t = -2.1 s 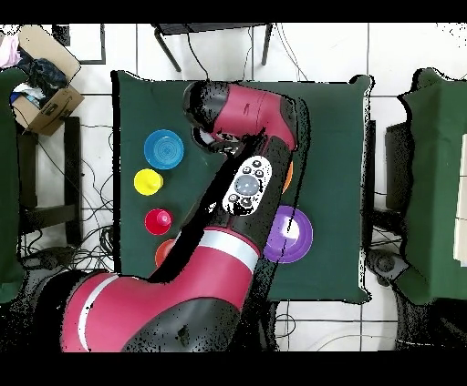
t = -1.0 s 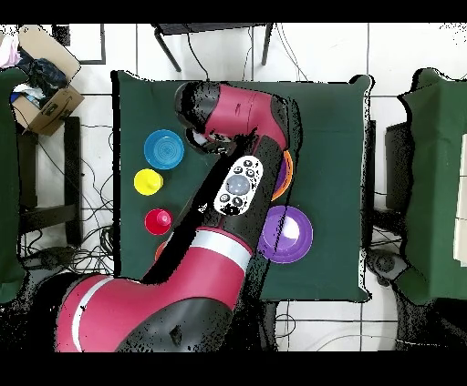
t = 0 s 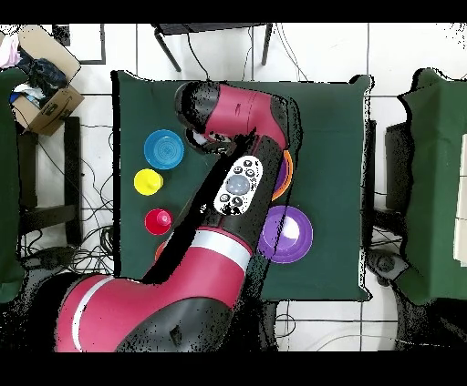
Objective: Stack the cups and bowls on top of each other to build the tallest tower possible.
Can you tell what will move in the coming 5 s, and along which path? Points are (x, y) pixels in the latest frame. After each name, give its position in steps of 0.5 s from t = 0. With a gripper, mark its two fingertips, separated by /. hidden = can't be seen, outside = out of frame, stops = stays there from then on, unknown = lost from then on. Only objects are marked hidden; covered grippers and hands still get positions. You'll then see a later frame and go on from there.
gripper: (232, 148)/(239, 160) (232, 148)/(239, 160) (231, 146)/(239, 158) (231, 146)/(239, 158) (228, 143)/(236, 155) (218, 135)/(226, 148) (212, 124)/(220, 137) (215, 110)/(223, 124) (230, 81)/(240, 98) (227, 69)/(236, 86) (237, 54)/(246, 72)

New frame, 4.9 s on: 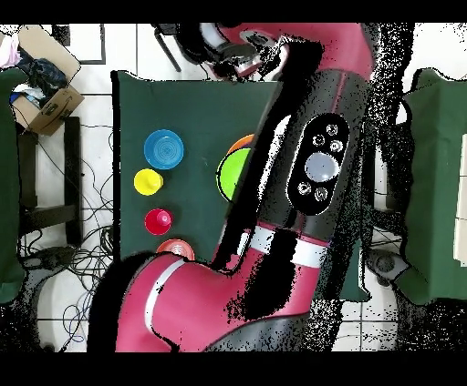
gripper: (230, 57)/(240, 75) (260, 55)/(269, 74) (280, 82)/(286, 102) (309, 122)/(314, 141) (320, 153)/(326, 171) (308, 157)/(314, 173) (294, 169)/(299, 185) (291, 178)/(296, 193) (293, 184)/(297, 199) (292, 193)/(297, 207) (288, 203)/(294, 216)

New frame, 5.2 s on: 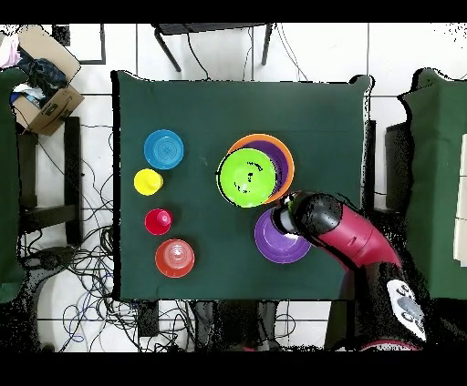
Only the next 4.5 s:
light purple bowl: (283, 234) (283, 234) (283, 234) (283, 234) (283, 234) (283, 234) (287, 236) (293, 240) stops
gripper: (288, 206)/(294, 219) (287, 208)/(293, 221) (285, 208)/(291, 221) (288, 213)/(295, 226) (296, 229)/(302, 242) (299, 235)/(305, 248) (294, 240)/(300, 251) (288, 243)/(294, 254) (288, 242)/(294, 253) (295, 236)/(302, 248)

